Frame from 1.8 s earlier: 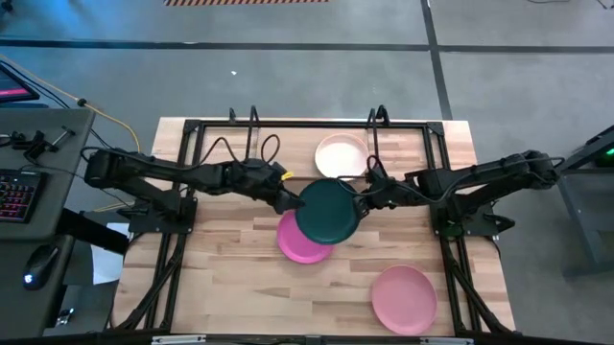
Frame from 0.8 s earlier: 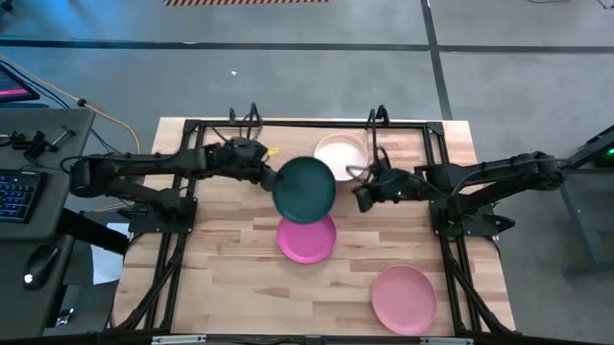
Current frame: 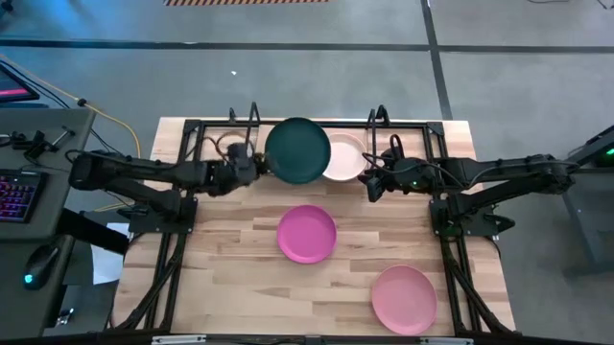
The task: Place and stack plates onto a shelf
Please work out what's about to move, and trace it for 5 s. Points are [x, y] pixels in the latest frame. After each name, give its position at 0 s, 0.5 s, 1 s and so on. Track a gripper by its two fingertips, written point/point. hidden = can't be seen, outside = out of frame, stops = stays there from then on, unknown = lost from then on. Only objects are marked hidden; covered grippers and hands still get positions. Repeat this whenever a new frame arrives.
dark green plate: [297, 150] [290, 155] [284, 149] stops
robot's left gripper: [272, 158]/[272, 158] [270, 171]/[270, 171] [267, 169]/[267, 169] [268, 169]/[269, 167] [268, 172]/[273, 167] [261, 173]/[268, 167] [280, 171]/[288, 172] [277, 179]/[278, 186] [266, 176]/[264, 185] stops

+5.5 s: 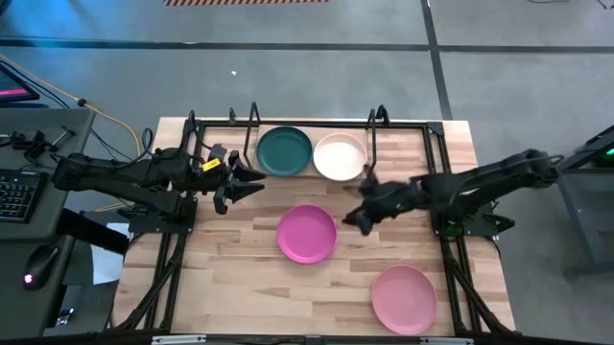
magenta plate: [306, 234] [305, 235] [305, 237] [304, 234] [302, 208] [297, 186] [290, 168] [283, 150] stops
robot's left gripper: [266, 176]/[264, 185] [266, 176]/[264, 185] [266, 177]/[264, 185] [266, 176]/[264, 184] [254, 162]/[251, 170] [244, 147]/[242, 158] [241, 141]/[241, 152] [242, 141]/[241, 151] [242, 141]/[241, 152] [246, 162]/[241, 173] [258, 178]/[256, 187]
robot's right gripper: [343, 220]/[347, 216] [332, 228]/[339, 226] [327, 234]/[334, 233] [328, 233]/[328, 233] [325, 221]/[325, 221] [323, 162]/[323, 162] [316, 151]/[316, 151] [311, 150]/[311, 150] [305, 150]/[311, 152] [306, 182]/[313, 177] [365, 232]/[371, 223]

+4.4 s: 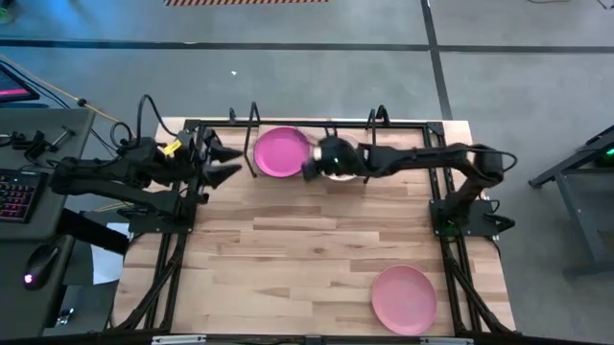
light pink plate: [404, 300] [404, 300] [404, 300] [404, 300] [404, 300] [404, 296] [396, 298] [358, 274] [309, 201] [285, 154] [280, 146]
robot's left gripper: [244, 152]/[241, 164] [256, 178]/[253, 186] [261, 183]/[260, 193] [261, 179]/[260, 189] [261, 179]/[260, 189] [261, 179]/[260, 189] [260, 176]/[260, 186] [243, 155]/[244, 163] stops
robot's right gripper: [302, 163]/[309, 161] [352, 226]/[358, 217] [392, 265]/[394, 257] [403, 269]/[406, 260] [403, 271]/[406, 261] [404, 272]/[406, 263] [403, 271]/[404, 269] [383, 263]/[383, 263] [331, 188]/[331, 188] [310, 148]/[310, 148] [306, 146]/[306, 146]

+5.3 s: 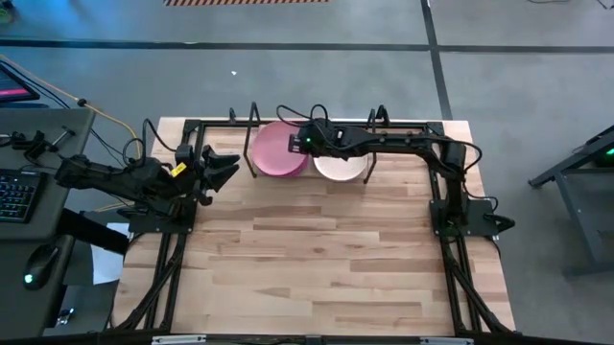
robot's left gripper: [240, 157]/[239, 165] [234, 154]/[232, 162] [234, 154]/[232, 163] [233, 153]/[233, 162] [232, 148]/[233, 156] [228, 148]/[228, 156] [224, 165]/[224, 165] [222, 168]/[222, 168] [234, 177]/[234, 177] stops
robot's right gripper: [301, 145]/[307, 146] [299, 145]/[310, 143] [313, 190]/[321, 180] [360, 192]/[368, 181] [379, 187]/[383, 179] [378, 178]/[381, 168] [378, 176]/[382, 167] [378, 175]/[382, 166] [382, 177]/[386, 169] [391, 196]/[391, 195] [386, 199]/[386, 199]

